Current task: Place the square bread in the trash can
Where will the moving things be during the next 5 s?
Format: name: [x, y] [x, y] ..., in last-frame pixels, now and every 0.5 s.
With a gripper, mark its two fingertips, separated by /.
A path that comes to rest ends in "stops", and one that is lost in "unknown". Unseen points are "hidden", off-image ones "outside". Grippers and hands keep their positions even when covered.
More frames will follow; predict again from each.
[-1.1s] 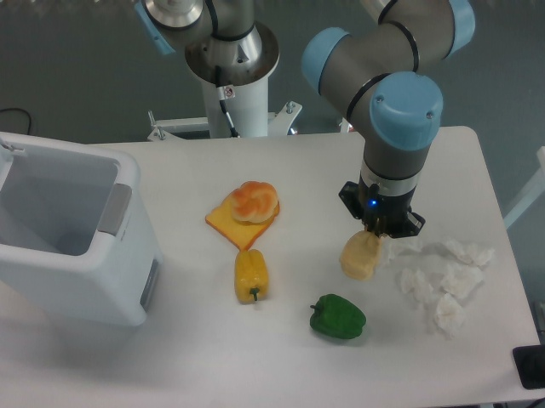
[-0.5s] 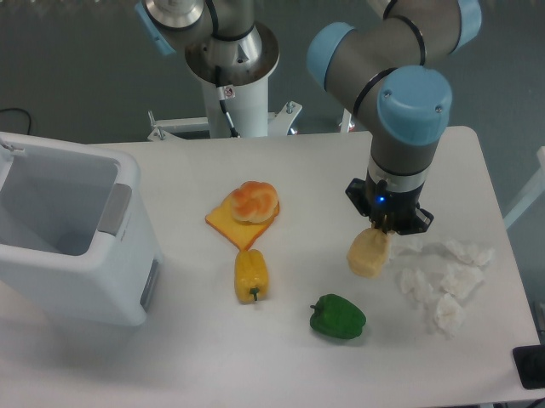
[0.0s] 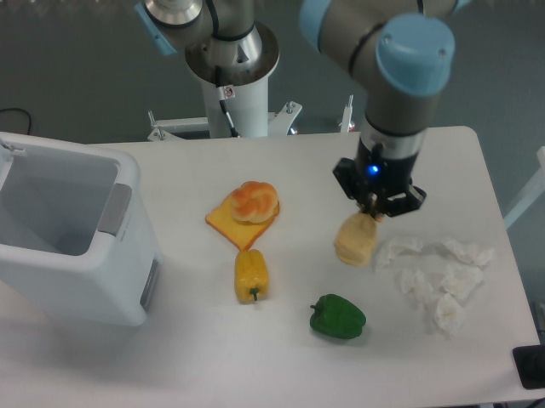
pale golden square bread: [356, 239] [240, 225] [124, 211] [44, 201] [30, 194] [22, 183] [27, 197] [29, 190] stops
gripper: [377, 223]/[369, 220] [296, 195]/[288, 191] [140, 194]/[132, 189] [66, 183]/[57, 178] [79, 191]/[46, 169] [84, 195]/[36, 163] [91, 210]/[43, 178] [98, 199]/[51, 168] stops

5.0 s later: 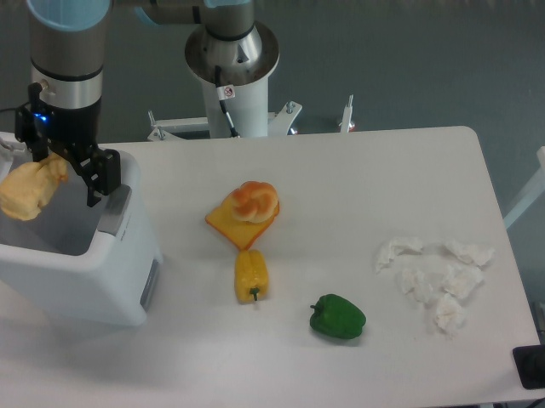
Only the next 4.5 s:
pale golden square bread: [31, 187] [30, 185] [29, 183] [28, 182] [27, 181] [40, 198] [63, 228] hidden hidden hidden
gripper: [96, 199]/[48, 167] [91, 194]/[43, 162] [91, 193]/[45, 161] [90, 193]/[44, 161] [78, 185]/[32, 151] [77, 190]/[29, 155] [72, 192]/[20, 159] [122, 206]/[64, 176] [271, 225]/[220, 200] [355, 241]/[315, 211]

